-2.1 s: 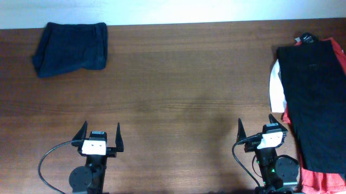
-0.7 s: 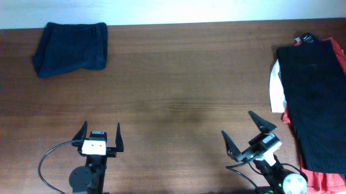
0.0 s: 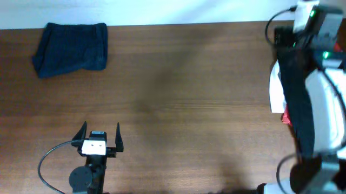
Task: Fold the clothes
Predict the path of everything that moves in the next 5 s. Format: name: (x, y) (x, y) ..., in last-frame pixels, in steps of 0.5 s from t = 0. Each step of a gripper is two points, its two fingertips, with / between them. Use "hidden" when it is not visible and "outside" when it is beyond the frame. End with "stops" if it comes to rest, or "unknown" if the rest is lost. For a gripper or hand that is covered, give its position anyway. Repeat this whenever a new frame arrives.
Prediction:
black shorts: (317, 105) (317, 105) (317, 105) (317, 105) (318, 105) (300, 105) (196, 96) (170, 109) (169, 113) (178, 111) (194, 108)
robot's right gripper: (278, 31)/(312, 27) (293, 35)/(324, 31) (273, 58)/(298, 55) (280, 53)/(303, 55) (283, 55)/(289, 55) (315, 40)/(315, 40) (158, 50)/(158, 50) (190, 40)/(217, 33) (221, 89)/(242, 91) (220, 104)/(220, 104) (252, 78)/(276, 88)

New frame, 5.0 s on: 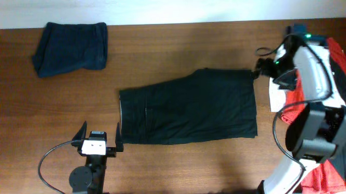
black shorts: (194, 108) (194, 108) (194, 108) (194, 108) (194, 108) (160, 101) (169, 102) (191, 105) (185, 102) (164, 95) (144, 94)
robot's left gripper: (84, 122)/(115, 123) (91, 116)/(123, 122) (105, 69)/(131, 78) (111, 110)/(132, 102) (126, 112)/(138, 109) (85, 83)/(85, 83) (180, 79)/(180, 79) (202, 101)/(215, 105) (150, 72)/(173, 74) (163, 90)/(163, 90) (101, 94)/(125, 85)
robot's right gripper: (252, 78)/(276, 88) (300, 64)/(323, 80) stops

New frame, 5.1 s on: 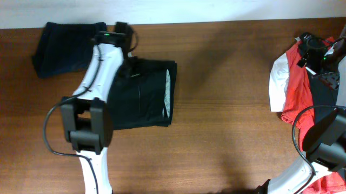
black shorts: (141, 94) (141, 94) (141, 94) (141, 94) (141, 94) (141, 94) (142, 95) (145, 98) stops
robot's left gripper: (116, 83)/(139, 75) (161, 67)/(161, 67) (163, 67)/(163, 67) (154, 68)/(156, 68) (170, 124)/(170, 124) (153, 111)/(153, 111) (165, 115)/(165, 115) (166, 88)/(170, 88) (139, 74)/(145, 72) (91, 77)/(117, 71) (108, 105)/(126, 98)

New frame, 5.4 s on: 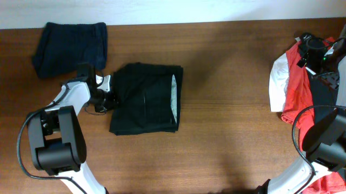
black shorts: (146, 99) (115, 72) (83, 45) (77, 54) (75, 58) (75, 58) (80, 54) (80, 44) (74, 41) (74, 47) (73, 52)
robot's left gripper: (121, 103)/(121, 103) (91, 52)/(91, 52) (67, 30)/(67, 30) (32, 44)/(34, 43) (23, 59)/(44, 45) (41, 64)/(43, 62) (57, 42)/(57, 42) (58, 11)/(58, 11) (49, 18)/(49, 18) (36, 38)/(61, 33) (47, 56)/(52, 55)

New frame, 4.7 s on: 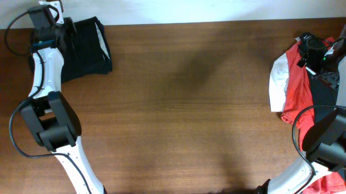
black shorts: (75, 50) (71, 54) (72, 56) (74, 59) (75, 60) (75, 58) (72, 52) (70, 52) (68, 55) stops
folded navy garment: (69, 48) hidden (63, 53) (63, 54) (63, 55) (63, 55) hidden (61, 54) hidden hidden hidden
robot's left gripper: (62, 19)/(62, 19) (36, 52)/(48, 48) (83, 65)/(100, 61) (59, 49)/(82, 41) (34, 71)/(53, 60) (47, 57)/(47, 57) (45, 29)/(45, 29) (18, 48)/(46, 45) (50, 48)/(51, 48) (46, 27)/(73, 20) (109, 51)/(138, 55)

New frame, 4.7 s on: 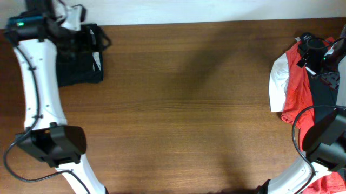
robot's left gripper: (83, 45)/(108, 40) (124, 60)/(156, 71) (119, 76)/(151, 90) (90, 96)/(122, 104) (79, 116)/(112, 118) (84, 121)/(115, 124) stops
robot's right gripper: (301, 64)/(323, 80) (301, 64)/(323, 79) (301, 64)/(323, 79) (301, 64)/(323, 79) (301, 64)/(323, 79) (301, 64)/(323, 79) (301, 64)/(323, 79) (279, 34)/(311, 45) (258, 94)/(290, 97) (241, 116)/(270, 111) (240, 118)/(268, 115)

